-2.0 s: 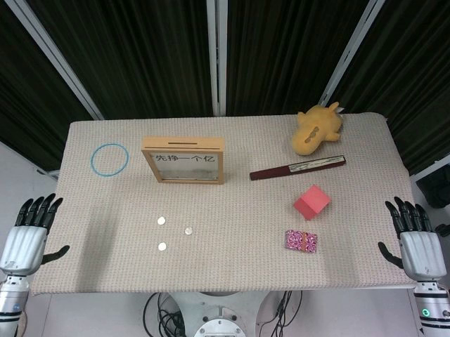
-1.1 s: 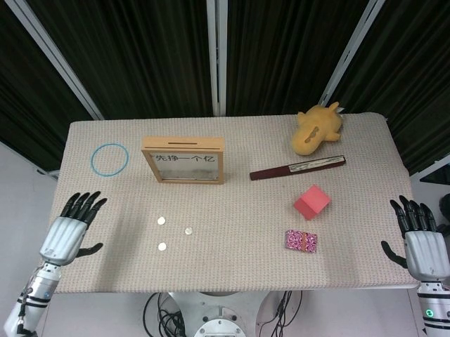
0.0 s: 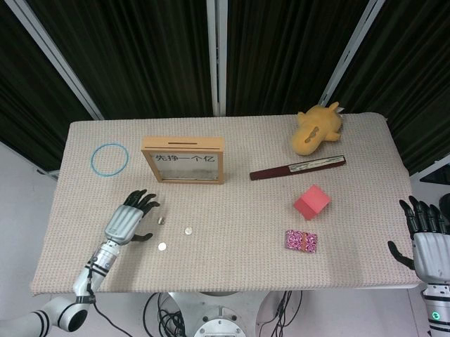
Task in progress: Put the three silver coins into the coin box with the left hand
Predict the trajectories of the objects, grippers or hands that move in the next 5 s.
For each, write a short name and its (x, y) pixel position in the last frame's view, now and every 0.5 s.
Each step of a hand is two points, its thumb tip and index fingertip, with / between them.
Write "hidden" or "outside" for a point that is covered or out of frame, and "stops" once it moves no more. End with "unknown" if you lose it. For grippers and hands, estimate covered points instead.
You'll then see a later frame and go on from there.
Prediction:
silver coin: (162, 220) (162, 220) (162, 220) (162, 220) (162, 220) (162, 220) (161, 221) (158, 219) (156, 217) (155, 214) (155, 209)
left robot hand: (152, 235)/(159, 205) (155, 236)/(160, 214) (158, 233)/(162, 219) (161, 231)/(163, 219) (162, 229)/(164, 218) (162, 227)/(164, 218) (162, 225)/(164, 218) (159, 221)/(160, 216) (157, 219)/(157, 215) (155, 216)/(156, 212) (155, 211)/(155, 206)

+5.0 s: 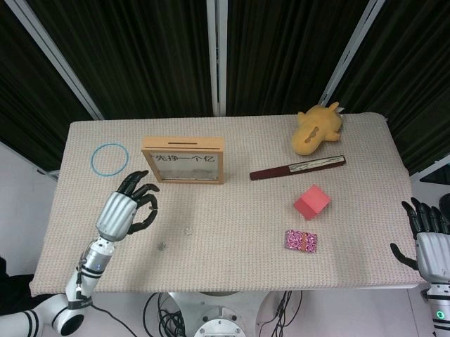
silver coin: (155, 209) (177, 157) (188, 136) (186, 138) (185, 141) hidden hidden hidden hidden hidden hidden
left robot hand: (155, 211)/(155, 206) (177, 159)/(176, 154) (188, 138)/(187, 133) (186, 140)/(185, 135) (186, 143)/(185, 138) (187, 145)/(187, 133) (194, 158)/(197, 131) (178, 214)/(192, 179) (157, 254)/(176, 220) (174, 251)/(188, 220) (177, 244)/(188, 222)
right robot hand: (392, 244)/(403, 202) (395, 244)/(409, 202) (396, 244)/(409, 203) (398, 246)/(411, 204) (400, 246)/(413, 205) (400, 246)/(414, 205) (400, 245)/(412, 203) (397, 244)/(409, 203) (398, 247)/(411, 206) stops

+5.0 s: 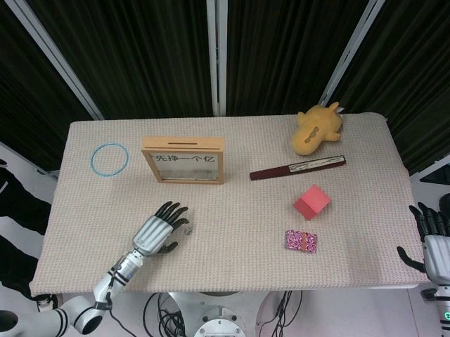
silver coin: (188, 231) (188, 231) (188, 231) (188, 231) (188, 231) (188, 231) (188, 231) (186, 231) (182, 223) (175, 206) (175, 163)
left robot hand: (177, 244)/(188, 222) (181, 242)/(191, 225) (182, 240)/(189, 228) (185, 239)/(190, 229) (187, 236)/(192, 229) (188, 235)/(191, 229) (187, 234)/(190, 227) (186, 233)/(188, 228) (183, 226)/(182, 221) (174, 208)/(173, 204) (174, 166)/(173, 161)

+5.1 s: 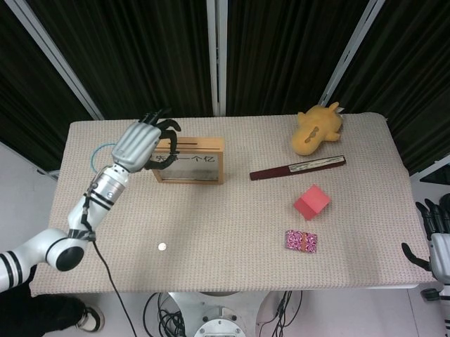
silver coin: (175, 153) (181, 140) (178, 143) (177, 144) (178, 146) hidden hidden hidden hidden hidden hidden
left robot hand: (174, 156)/(174, 151) (181, 142)/(179, 138) (178, 145)/(177, 141) (177, 146)/(176, 141) (178, 147)/(177, 143) (177, 144)/(180, 137) (175, 151)/(183, 130) (132, 195)/(140, 163) (117, 241)/(125, 210) (135, 260)/(143, 232) (147, 263)/(155, 239)

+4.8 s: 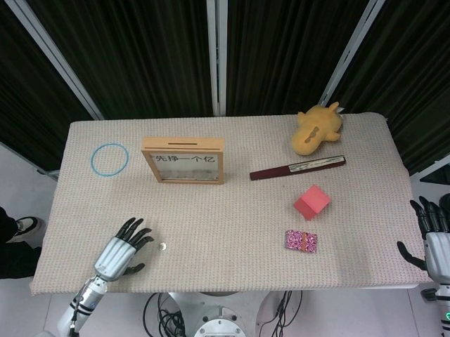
left robot hand: (144, 265)/(153, 239) (151, 260)/(158, 238) (155, 257)/(159, 242) (159, 256)/(164, 245) (158, 254)/(163, 246) (158, 253)/(163, 246) (159, 251)/(163, 246) (161, 251)/(164, 246) (162, 252)/(167, 241) (162, 253)/(165, 244) (163, 251)/(163, 246)

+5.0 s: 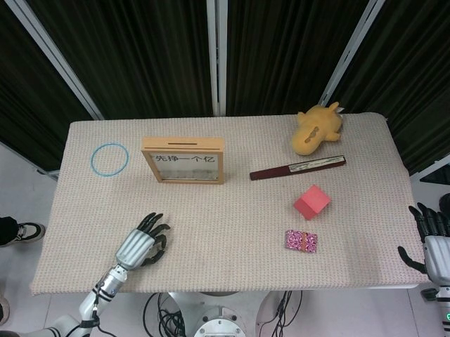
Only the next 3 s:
silver coin: (163, 249) (163, 248) (155, 225) (146, 161) (176, 138) (182, 143) (182, 145)
left robot hand: (163, 251)/(163, 246) (162, 249)/(163, 245) (155, 227)/(155, 222) (146, 164)/(145, 158) (176, 139)/(176, 134) (182, 144)/(181, 140) (182, 146)/(182, 142)

